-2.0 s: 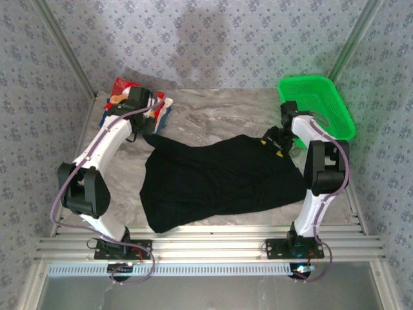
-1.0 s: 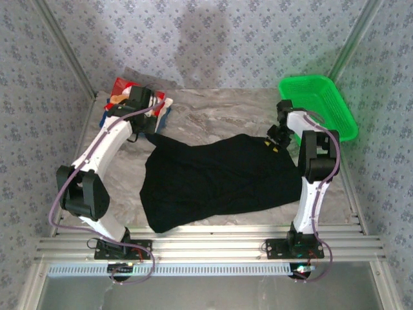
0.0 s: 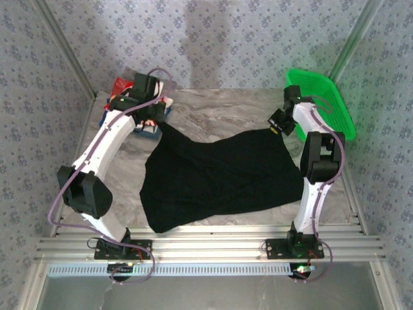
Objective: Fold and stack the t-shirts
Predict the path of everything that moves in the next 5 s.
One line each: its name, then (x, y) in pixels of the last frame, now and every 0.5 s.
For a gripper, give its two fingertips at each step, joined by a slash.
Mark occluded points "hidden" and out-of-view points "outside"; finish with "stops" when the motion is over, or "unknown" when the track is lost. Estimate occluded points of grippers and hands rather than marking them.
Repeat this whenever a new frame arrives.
black t-shirt: (216, 174) (218, 171) (221, 168) (221, 167) (222, 171) (222, 182) stops
green plastic basket: (319, 107) (321, 105) (323, 103) (325, 103) (323, 103) (319, 105) (315, 107) (312, 109) stops
robot's left gripper: (155, 110)/(155, 110) (160, 100)/(160, 100) (155, 101)/(155, 101) (158, 102)/(158, 102) (156, 132)/(156, 132) (157, 161)/(157, 161) (159, 179)/(159, 179) (158, 185)/(158, 185) (162, 195)/(162, 195) (153, 191)/(167, 186) (177, 176)/(189, 175)
robot's right gripper: (274, 130)/(274, 130) (285, 118)/(285, 118) (292, 117)/(293, 117) (295, 116)/(295, 117) (298, 125)/(298, 125) (300, 148)/(301, 148) (303, 159)/(304, 159) (303, 161)/(303, 161) (302, 162)/(303, 162) (294, 149)/(310, 160) (249, 139)/(268, 144)

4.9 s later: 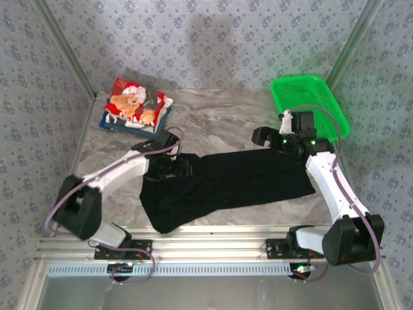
robot's left gripper: (175, 174)/(188, 173) (180, 174)/(188, 174) (185, 175)/(186, 175) (193, 187)/(194, 187) (198, 203)/(203, 207) (172, 175)/(183, 174) (181, 182)/(188, 183) (195, 204)/(201, 205) (182, 183)/(188, 183) (187, 207)/(190, 207) (175, 195)/(177, 194)
robot's right gripper: (255, 137)/(274, 143) (245, 147)/(264, 151) (245, 148)/(264, 153) (248, 147)/(268, 152) (250, 150)/(269, 156) (249, 150)/(268, 157) (248, 150)/(267, 157) (248, 150)/(267, 157) (241, 153)/(260, 159) (242, 154)/(261, 160) (249, 175)/(269, 183)

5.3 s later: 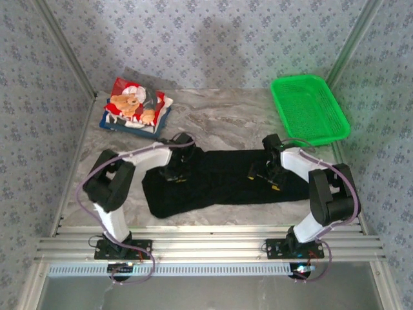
black t-shirt: (224, 179) (226, 158) (232, 157) (223, 157) (215, 156) stops
robot's left gripper: (180, 180)/(182, 180) (195, 137)/(197, 136) (212, 120)/(214, 119) (214, 108)/(216, 106) (192, 76)/(200, 67) (179, 147)/(190, 141) (179, 205)/(187, 200) (180, 218)/(187, 214) (182, 222)/(188, 218) (186, 223)/(190, 221) (191, 216)/(191, 216)
robot's right gripper: (253, 178)/(273, 187) (249, 180)/(268, 190) (224, 183)/(240, 197) (190, 173)/(204, 190) (200, 175)/(219, 190) (233, 196)/(253, 203) (239, 213)/(252, 217) (239, 210)/(248, 214) (238, 213)/(247, 216) (238, 215)/(244, 217) (240, 210)/(240, 210)

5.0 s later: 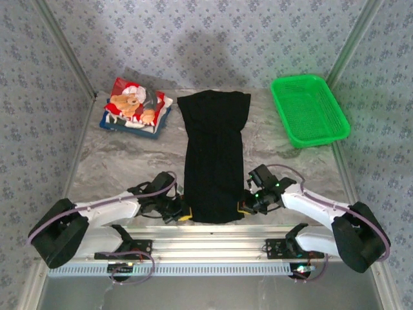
black t-shirt: (214, 154) (214, 148) (214, 139) (215, 133) (216, 131) (216, 131) (216, 131) (216, 131) (214, 142) (212, 157) (212, 163)
robot's left gripper: (191, 216)/(191, 216) (189, 202)/(189, 202) (184, 171)/(184, 171) (190, 147)/(190, 147) (192, 141)/(195, 139) (182, 121)/(189, 114) (187, 173)/(196, 166) (191, 171)/(198, 164) (191, 169)/(192, 169) (185, 203)/(185, 203) (182, 192)/(182, 192)
robot's right gripper: (239, 210)/(240, 210) (237, 200)/(237, 200) (238, 170)/(238, 170) (241, 150)/(242, 150) (239, 140)/(243, 144) (250, 117)/(256, 125) (244, 164)/(252, 172) (242, 164)/(248, 171) (243, 168)/(244, 168) (245, 201)/(245, 201) (245, 197)/(245, 197)

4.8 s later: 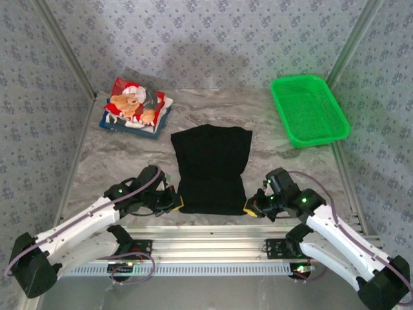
black t-shirt: (212, 169) (212, 156) (212, 151) (212, 150) (212, 150) (212, 148) (212, 145) (212, 144) (212, 144) (216, 144) (214, 135)
robot's left gripper: (181, 204)/(181, 204) (180, 167)/(180, 167) (182, 144)/(182, 144) (181, 138)/(184, 135) (167, 107)/(175, 98) (194, 145)/(197, 142) (192, 133)/(197, 127) (174, 138)/(185, 129) (175, 148)/(189, 142) (177, 148)/(189, 144) (198, 135)/(199, 135)
robot's right gripper: (245, 209)/(246, 210) (245, 170)/(246, 170) (244, 140)/(244, 140) (240, 137)/(242, 138) (245, 110)/(254, 119) (229, 148)/(230, 149) (230, 127)/(233, 131) (220, 120)/(230, 130) (215, 121)/(227, 131) (212, 124)/(224, 134) (215, 119)/(225, 129)

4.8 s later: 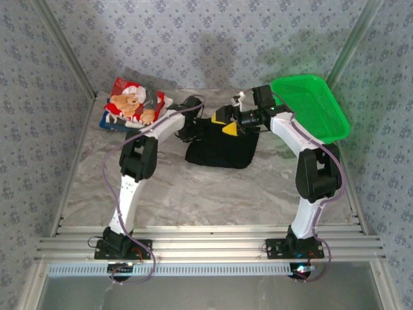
black t-shirt: (223, 143) (202, 124) (185, 109) (178, 103) (152, 87) (141, 87) (138, 95) (138, 101) stops
robot's left gripper: (193, 141)/(197, 140) (189, 112)/(190, 112) (177, 94)/(177, 94) (171, 86)/(171, 86) (151, 71)/(152, 71) (130, 70)/(130, 70) (96, 83)/(116, 77) (47, 82)/(68, 68) (95, 150)/(114, 138) (102, 163)/(123, 154) (115, 153)/(137, 149)
robot's right gripper: (213, 120)/(223, 130) (218, 119)/(228, 128) (218, 119)/(228, 129) (218, 120)/(228, 129) (217, 121)/(227, 131) (215, 122)/(225, 132) (206, 124)/(217, 135) (214, 121)/(227, 131) (273, 134)/(294, 141) (287, 152)/(308, 159) (280, 149)/(303, 153)

